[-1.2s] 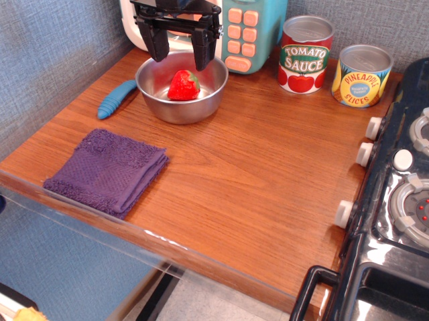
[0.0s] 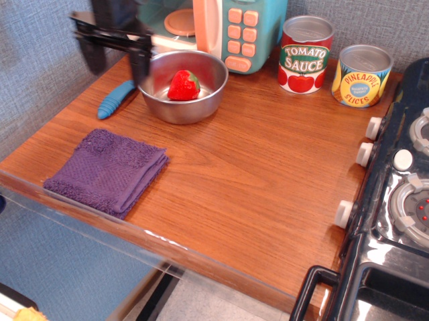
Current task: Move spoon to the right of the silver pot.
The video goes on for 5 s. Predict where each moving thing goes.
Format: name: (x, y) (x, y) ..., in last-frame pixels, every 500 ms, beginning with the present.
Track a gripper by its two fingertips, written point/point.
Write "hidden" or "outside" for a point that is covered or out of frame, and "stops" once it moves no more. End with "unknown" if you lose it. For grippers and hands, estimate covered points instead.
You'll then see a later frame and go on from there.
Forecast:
spoon with blue handle: (128, 90) (128, 90) (128, 90) (128, 90) (124, 85) (120, 79) (115, 73) (118, 58) (144, 57) (196, 88) (248, 118)
black robot gripper: (97, 74)/(139, 84) (73, 81)/(112, 94) (74, 91)/(111, 103) (81, 101)/(117, 112) (82, 101)/(114, 110) (82, 99)/(109, 105) (82, 96)/(103, 100) (85, 85)/(104, 88) (109, 86)/(129, 90) (162, 117)/(183, 122) (215, 147)/(236, 154)

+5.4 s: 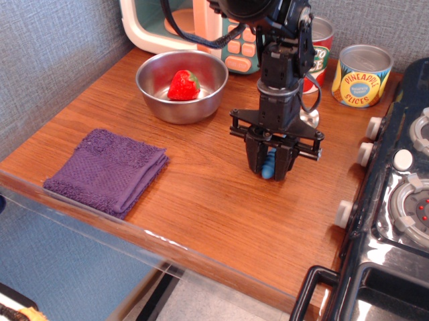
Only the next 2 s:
black robot gripper: (257, 172)/(280, 179) (244, 161)/(282, 175) (212, 139)/(259, 155) (164, 109)/(209, 119) (166, 110)/(211, 120)

